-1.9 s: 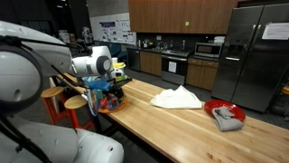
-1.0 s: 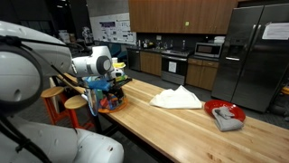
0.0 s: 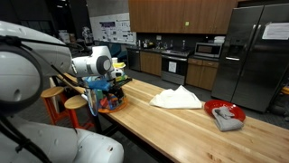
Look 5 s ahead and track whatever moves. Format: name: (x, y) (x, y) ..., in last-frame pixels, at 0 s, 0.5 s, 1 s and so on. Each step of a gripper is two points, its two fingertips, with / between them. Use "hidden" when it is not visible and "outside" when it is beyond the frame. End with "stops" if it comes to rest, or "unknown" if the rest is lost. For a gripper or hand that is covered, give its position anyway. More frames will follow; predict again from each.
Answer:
gripper: (121, 103)/(110, 101) (126, 100)/(116, 98) (139, 91)/(128, 89) (156, 84)/(144, 82) (163, 81)/(151, 79) (163, 81)/(152, 79) (163, 80)/(152, 79) (163, 81)/(151, 79) (160, 82)/(149, 80) (158, 87)/(147, 85) (158, 90)/(148, 89)

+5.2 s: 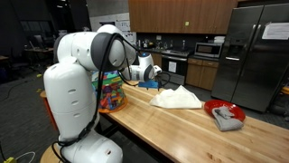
gripper: (159, 91)/(149, 90) (159, 94)/(149, 94) (159, 96)/(149, 96) (161, 97)/(151, 98) (161, 98)/(151, 98) (161, 98)/(151, 99) (158, 97)/(149, 98) (162, 98)/(152, 99) (163, 100)/(153, 101) (160, 102)/(156, 102) (158, 102)/(158, 102)

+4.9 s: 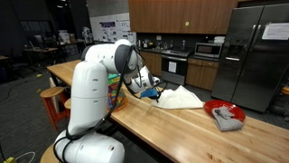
white cloth: (178, 100) (178, 100) (177, 100) (174, 101) (167, 101) (158, 102) (157, 105) (164, 111) (170, 117) (173, 118) (176, 118)
gripper: (158, 102)/(158, 102) (158, 101)/(157, 101) (157, 103)/(157, 103) (157, 98)/(156, 98) (150, 97)/(149, 97) (137, 95)/(137, 95) (144, 100)/(144, 100) (164, 111)/(163, 111) (182, 123)/(182, 122) (196, 140)/(196, 139) (188, 138)/(188, 138)

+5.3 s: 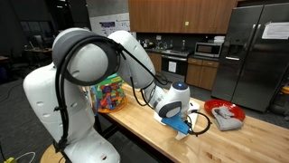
white cloth: (178, 118) (179, 109) (172, 104) (159, 102) (155, 101) (161, 103) (163, 110) (172, 118) (192, 129) (213, 145) (205, 137)
gripper: (181, 130)/(181, 130) (170, 113)/(169, 113) (155, 99)/(155, 99) (138, 96)/(138, 96) (138, 101)/(138, 101) (156, 106)/(155, 106) (169, 117)/(169, 116) (186, 122)/(186, 122) (210, 135)/(210, 134) outside outside

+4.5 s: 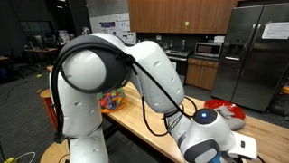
white cloth: (214, 146) (204, 137) (192, 125) (177, 104) (172, 95) (170, 95) (169, 95) (168, 95) (168, 95) (167, 94) (158, 92)
gripper: outside outside (208, 132)/(208, 132) (183, 107)/(183, 106) (161, 91)/(161, 91) (156, 89)/(156, 89) (156, 89)/(156, 89) (156, 89)/(156, 89) (156, 89)/(156, 89) (156, 88)/(156, 88) (146, 84)/(145, 84)

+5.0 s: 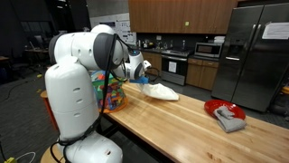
white cloth: (158, 92) (149, 95) (146, 99) (150, 102) (160, 107) (171, 113) (185, 121) (194, 127) (201, 132) (195, 130) (192, 118)
gripper: (146, 84)/(145, 84) (134, 93)/(133, 92) (127, 110)/(127, 110) (134, 115)/(133, 114) (146, 119)/(145, 119) (159, 125)/(159, 125) (177, 134)/(177, 134) (191, 146)/(190, 145) (201, 156)/(200, 156) (205, 155)/(204, 154) (195, 130)/(194, 129)

